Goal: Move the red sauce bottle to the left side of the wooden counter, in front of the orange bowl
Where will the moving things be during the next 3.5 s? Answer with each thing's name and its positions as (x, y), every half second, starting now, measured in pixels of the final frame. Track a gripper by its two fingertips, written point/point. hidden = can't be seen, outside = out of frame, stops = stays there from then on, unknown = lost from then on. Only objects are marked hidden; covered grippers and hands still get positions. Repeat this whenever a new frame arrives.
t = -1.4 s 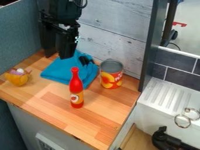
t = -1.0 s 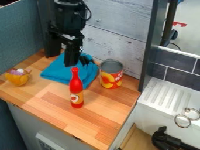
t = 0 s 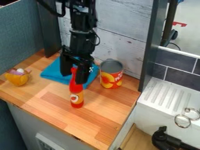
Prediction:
red sauce bottle: (76, 90) (62, 83) (48, 77) (29, 75) (26, 82) (24, 84) (22, 84) (22, 84)
black robot gripper: (66, 75)/(81, 83) (52, 69)/(65, 74) (38, 62)/(49, 65) (19, 62)/(29, 64) (16, 70)/(26, 72) (14, 73)/(24, 76) (12, 75)/(23, 77) (10, 75)/(22, 78)

